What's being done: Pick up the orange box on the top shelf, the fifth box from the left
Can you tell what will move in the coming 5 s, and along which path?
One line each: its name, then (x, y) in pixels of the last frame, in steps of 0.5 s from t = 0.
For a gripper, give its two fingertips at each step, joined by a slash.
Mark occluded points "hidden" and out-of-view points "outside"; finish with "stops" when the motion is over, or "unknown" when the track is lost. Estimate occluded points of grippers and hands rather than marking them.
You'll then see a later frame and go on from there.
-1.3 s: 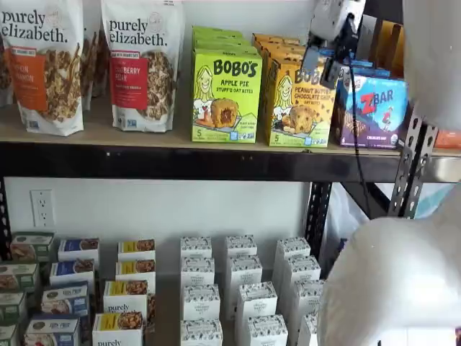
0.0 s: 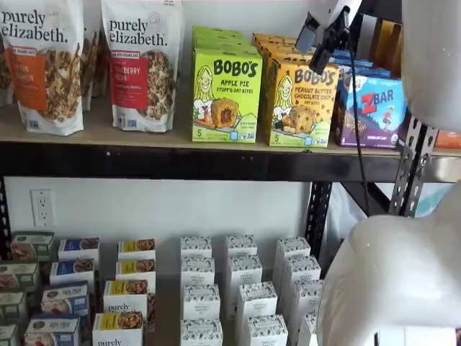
white gripper with black fingers: (300, 51)/(316, 72) (302, 53)/(316, 76) (303, 56)/(316, 79) (304, 61)/(317, 85) (305, 66)/(319, 91) (306, 70)/(319, 95) (306, 71)/(318, 97) (307, 73)/(316, 98) (308, 78)/(314, 99) stops

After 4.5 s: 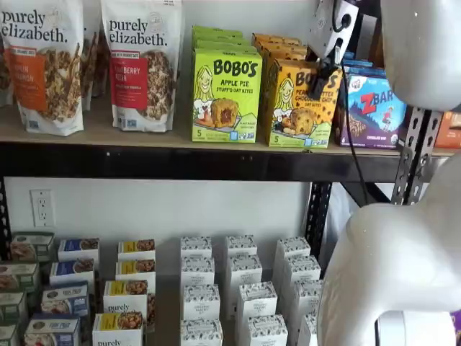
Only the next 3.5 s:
orange Bobo's peanut butter chocolate chip box: (303, 104) (302, 103) (302, 103) (305, 101) (315, 106) (325, 111) (336, 118) (349, 128)
white gripper with black fingers: (308, 80)/(313, 99) (308, 79)/(311, 96) (308, 78)/(312, 95) (310, 75)/(315, 92) (319, 77)/(325, 95) (329, 81)/(336, 100) (339, 86)/(348, 105) (352, 94)/(362, 115)

